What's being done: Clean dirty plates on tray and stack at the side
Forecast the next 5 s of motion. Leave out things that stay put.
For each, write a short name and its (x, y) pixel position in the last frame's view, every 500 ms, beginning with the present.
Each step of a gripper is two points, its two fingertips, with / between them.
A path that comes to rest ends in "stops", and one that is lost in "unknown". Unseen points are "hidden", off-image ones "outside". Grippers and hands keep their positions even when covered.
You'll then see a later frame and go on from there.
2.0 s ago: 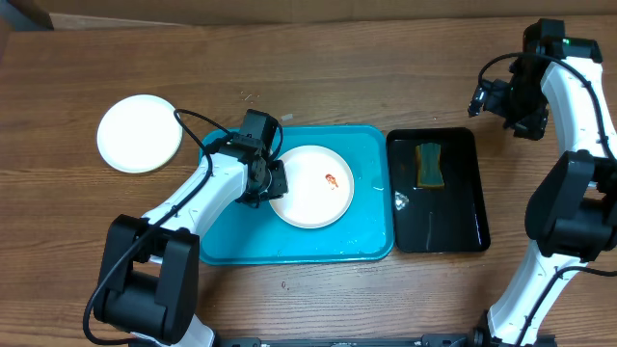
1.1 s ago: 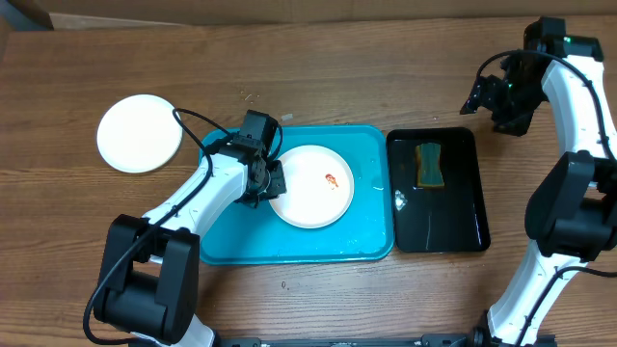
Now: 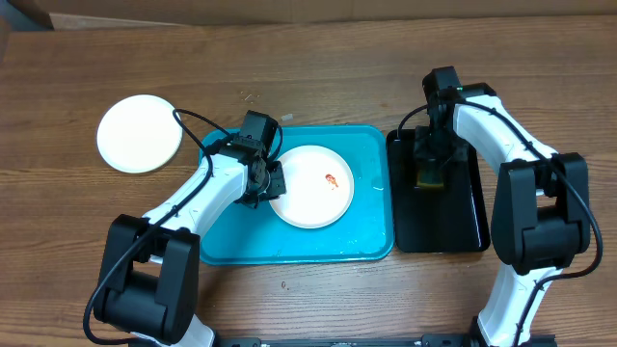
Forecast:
green and yellow sponge: (430, 167) (431, 171) (433, 176) (436, 178) (436, 180) (437, 182) (438, 183) (447, 174) stops
robot's right gripper: (425, 162)/(440, 164) (424, 169)/(448, 172) (430, 185)/(439, 186) (419, 169)/(449, 173) (420, 170)/(442, 173) (432, 176)/(432, 176) (436, 176)/(437, 176) (446, 161)/(446, 161) stops

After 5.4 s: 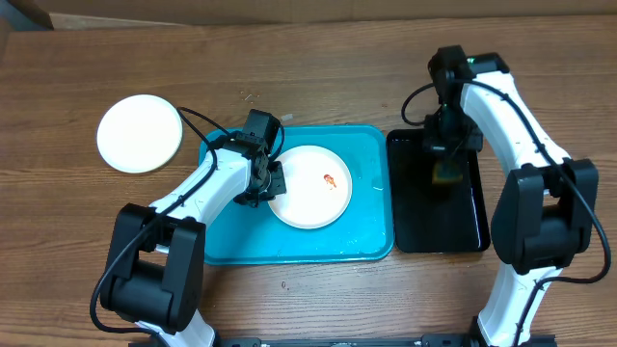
green and yellow sponge: (446, 169) (445, 168) (444, 168) (438, 171) (384, 178) (330, 184) (335, 178) (337, 182) (339, 186) (336, 182) (332, 168)
robot's right gripper: (446, 157)/(447, 157) (441, 148)/(441, 148) (444, 157)/(444, 157) (446, 161)/(446, 161) (376, 161)/(376, 161) (325, 171)/(325, 171) (334, 166)/(334, 166) (331, 174)/(342, 170) (339, 180)/(340, 179) (335, 180)/(335, 180) (306, 192)/(306, 192)

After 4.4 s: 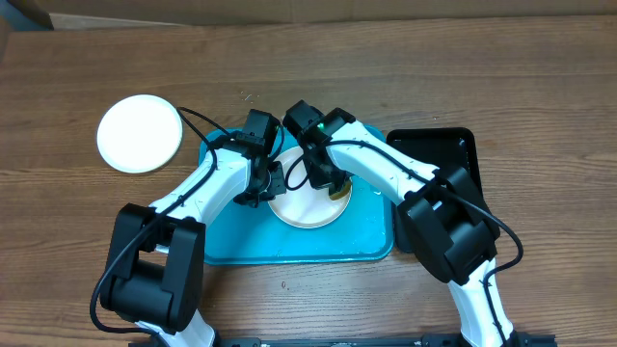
pale pink plate: (309, 187) (308, 187) (308, 187) (308, 187) (308, 187) (308, 187) (308, 187) (308, 187) (308, 177) (313, 149) (344, 134)
green and yellow sponge: (337, 186) (333, 172) (342, 158) (400, 158) (424, 167) (436, 167) stops
robot's left gripper: (266, 193)/(266, 193) (264, 193)/(264, 193) (264, 193)/(264, 193) (264, 193)/(265, 193) (264, 193)/(265, 193) (259, 194)/(270, 192) (260, 193)/(270, 191) (261, 191)/(270, 189) (266, 188)/(266, 188) (269, 145)/(269, 145) (295, 123)/(295, 123)
robot's right gripper: (336, 179)/(336, 179) (310, 187)/(310, 187) (342, 157)/(342, 157) (435, 158)/(435, 158) (433, 166)/(440, 168) (430, 142)/(453, 147) (465, 125)/(507, 144) stops

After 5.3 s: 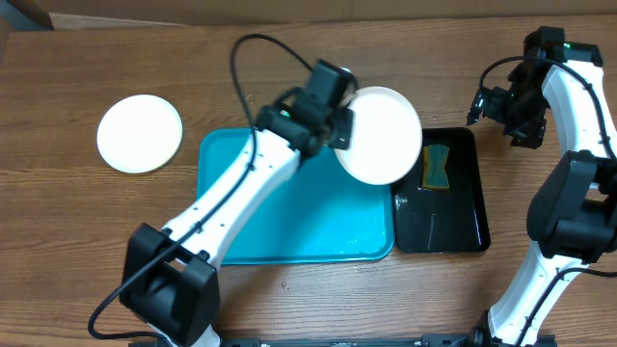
pale pink plate: (377, 135) (411, 140) (438, 143) (430, 133) (421, 125) (398, 125) (335, 122) (191, 97) (127, 80) (121, 67) (121, 67)
robot's left gripper: (336, 125)/(336, 125) (386, 146)/(386, 146) (410, 143)/(410, 143) (408, 136)/(408, 136) (405, 120)/(405, 120) (378, 123)/(378, 123) (283, 106)/(283, 106) (131, 122)/(132, 122) (96, 132)/(98, 131) (82, 102)/(98, 84) (91, 96)/(100, 84)

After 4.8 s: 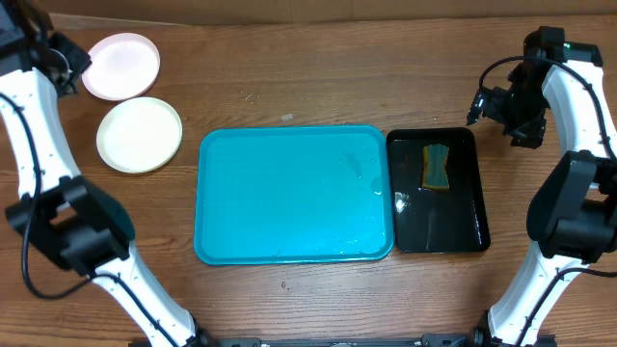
pale pink plate: (121, 67) (121, 67) (121, 67) (126, 70) (124, 74) (122, 79) (125, 115) (130, 134) (139, 142) stops
robot's left gripper: (73, 74)/(84, 61) (91, 102)/(100, 90) (90, 96)/(97, 84) (98, 97)/(98, 97) (91, 89)/(91, 89) (87, 98)/(87, 98) (84, 145)/(84, 145) (88, 150)/(98, 139) (124, 132)/(145, 112) (144, 127)/(176, 100) (144, 127)/(176, 99)

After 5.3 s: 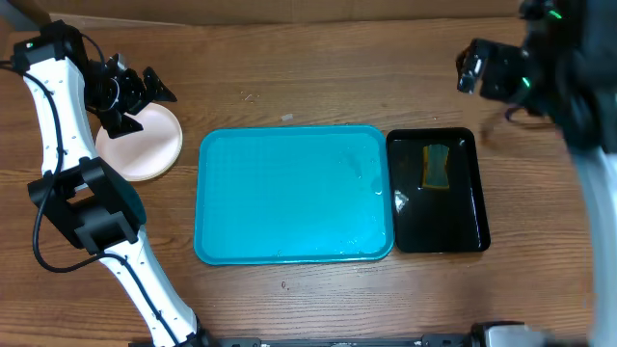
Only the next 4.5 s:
robot's left gripper: (144, 127)/(176, 99) (144, 127)/(176, 99) (145, 127)/(176, 99) (145, 127)/(176, 99) (145, 127)/(176, 99) (145, 127)/(176, 99) (145, 127)/(176, 99) (142, 104)/(179, 79) (99, 95)/(162, 79) (122, 149)/(193, 147)
robot's right gripper: (460, 64)/(516, 75) (560, 151)/outside (478, 183)/(545, 167) (447, 195)/(502, 181) (438, 202)/(489, 191) stops

